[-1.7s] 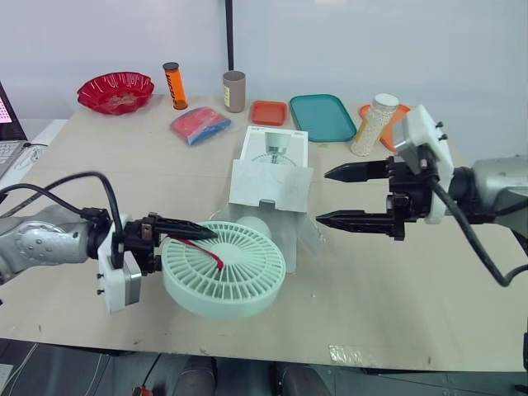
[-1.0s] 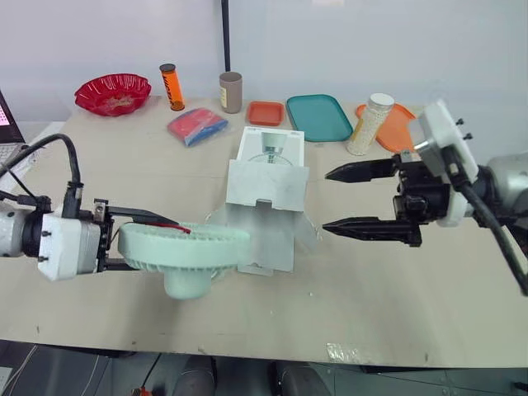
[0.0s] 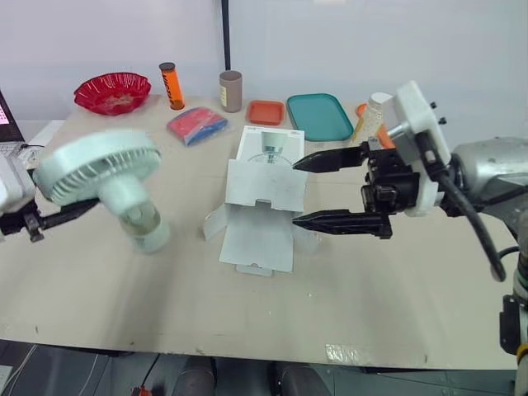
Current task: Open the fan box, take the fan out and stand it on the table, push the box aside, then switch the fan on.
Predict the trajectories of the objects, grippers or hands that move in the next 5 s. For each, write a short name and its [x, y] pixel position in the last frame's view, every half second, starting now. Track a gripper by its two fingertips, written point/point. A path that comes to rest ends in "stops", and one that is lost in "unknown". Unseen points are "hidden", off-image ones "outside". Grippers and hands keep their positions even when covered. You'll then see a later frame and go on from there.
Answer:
mint green desk fan: [111, 186] [124, 173] [137, 159] [142, 155] [142, 157] [148, 155] [153, 153] [157, 151] [157, 151] [153, 150] [150, 151]
left gripper: [92, 169]/[101, 199] [100, 160]/[115, 185] [108, 151]/[129, 171] [112, 150]/[136, 167] [114, 154]/[138, 171] [121, 152]/[146, 168] [128, 150]/[154, 165] [133, 148]/[160, 162] [134, 146]/[161, 159] [130, 145]/[167, 165] [124, 145]/[167, 167]
right gripper: [292, 167]/[291, 221] [286, 165]/[283, 218] [280, 163]/[275, 216] [276, 160]/[269, 211] [273, 156]/[264, 206] [273, 153]/[261, 200] [273, 150]/[257, 194] [273, 149]/[254, 190] [270, 151]/[253, 192] stops

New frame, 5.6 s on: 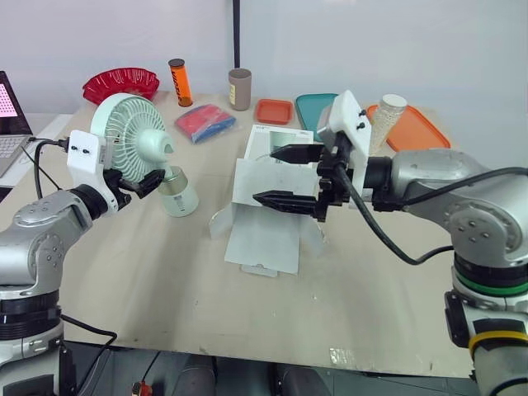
left gripper: [116, 147]/[164, 170] [113, 148]/[159, 170] [109, 149]/[155, 170] [111, 157]/[152, 172] [114, 161]/[152, 171] [105, 174]/[142, 183] [123, 203]/[152, 225] [172, 228]/[185, 269] [192, 219]/[205, 262] [197, 211]/[212, 252] [202, 203]/[219, 242]
right gripper: [270, 154]/[252, 196] [270, 155]/[252, 196] [270, 155]/[252, 196] [269, 156]/[251, 197] [267, 157]/[250, 198] [267, 160]/[251, 201] [276, 177]/[256, 216] [298, 208]/[275, 242] [310, 204]/[287, 226] [307, 199]/[291, 215] [304, 194]/[294, 205]

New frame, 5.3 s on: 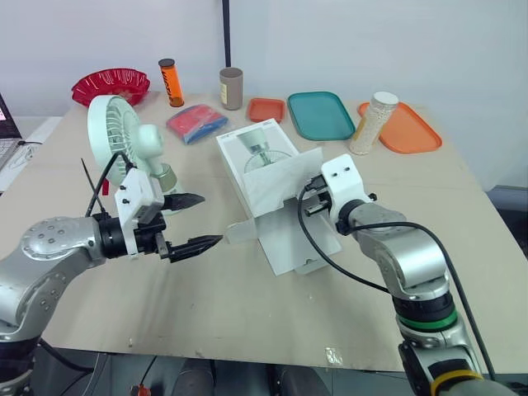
white cardboard fan box: [278, 195] [299, 208] [356, 226] [413, 247] [435, 252] [444, 249] stops
left gripper: [205, 199]/[224, 236] [219, 188]/[238, 224] [228, 194]/[243, 231] [236, 204]/[247, 245] [238, 209]/[246, 250] [238, 209]/[246, 250] [241, 211]/[248, 253] [239, 214]/[248, 254] [218, 222]/[233, 260] [154, 220]/[188, 249] [104, 199]/[149, 215]
right gripper: [302, 191]/[296, 199] [333, 204]/[328, 211] [393, 225]/[389, 233] [450, 250]/[447, 259] [471, 259]/[467, 268] [479, 260]/[475, 271] [526, 260]/[512, 299] [483, 260]/[455, 303] [357, 196]/[336, 246] [316, 180]/[298, 221] [298, 174]/[283, 214]

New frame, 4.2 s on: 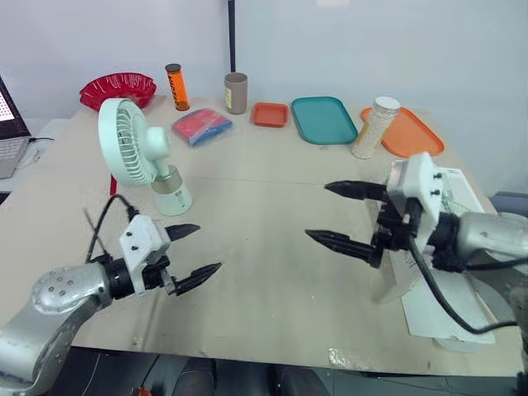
mint green desk fan: [147, 152] [147, 152] [147, 152] [147, 152] [147, 152] [147, 152] [147, 152] [162, 153] [197, 148] [206, 157] [207, 163]
left gripper: [200, 227]/[222, 263] [118, 214]/[160, 236] [94, 187]/[141, 199] [99, 176]/[145, 184] [104, 164]/[150, 170] [108, 158]/[152, 162] [114, 157]/[148, 162] [134, 155]/[163, 161] [169, 147]/[198, 154] [180, 154]/[207, 163] [182, 159]/[209, 169]
right gripper: [324, 186]/[304, 231] [308, 175]/[292, 214] [290, 173]/[276, 214] [288, 173]/[273, 214] [286, 173]/[270, 214] [286, 173]/[269, 213] [287, 174]/[270, 213] [287, 175]/[268, 213] [278, 178]/[256, 212] [256, 175]/[232, 203] [241, 169]/[216, 194]

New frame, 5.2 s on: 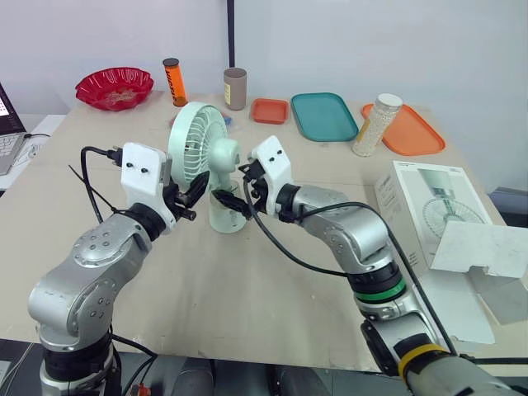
left gripper: [182, 161]/[210, 171] [182, 161]/[210, 171] [182, 161]/[209, 171] [181, 160]/[208, 170] [179, 159]/[206, 169] [178, 159]/[205, 169] [177, 159]/[204, 170] [177, 159]/[204, 170] [176, 158]/[206, 171] [175, 154]/[217, 178] [160, 159]/[203, 179]
right gripper: [237, 167]/[211, 191] [230, 172]/[213, 189] [228, 174]/[212, 190] [227, 173]/[210, 190] [224, 173]/[210, 186] [223, 171]/[209, 183] [222, 171]/[208, 182] [220, 171]/[209, 181] stops

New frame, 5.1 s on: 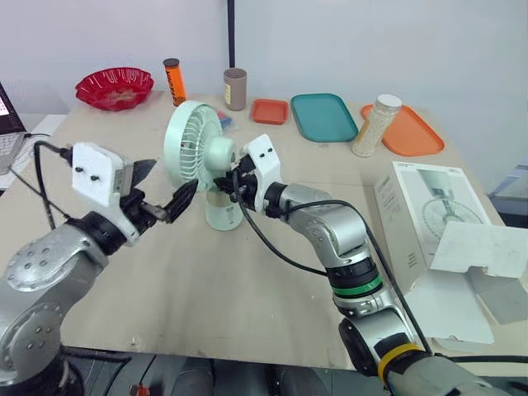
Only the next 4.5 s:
mint green desk fan: [204, 163] [214, 162] [227, 181] [241, 199] [247, 208] [250, 217] [251, 227] [249, 238] [247, 250] [236, 243]
left gripper: [157, 160]/[199, 179] [77, 169]/[122, 191] [126, 178]/[160, 207] [162, 189]/[187, 222] [185, 200]/[203, 234] [202, 207]/[214, 242] [212, 213]/[221, 249] [215, 219]/[223, 255] [218, 225]/[226, 261] [219, 225]/[226, 260]
right gripper: [219, 173]/[213, 180] [229, 169]/[223, 177] [243, 187]/[237, 196] [255, 208]/[250, 218] [259, 217]/[255, 227] [259, 225]/[257, 236] [260, 232]/[259, 244] [262, 240]/[260, 253] [263, 248]/[262, 261] [257, 240]/[254, 254]

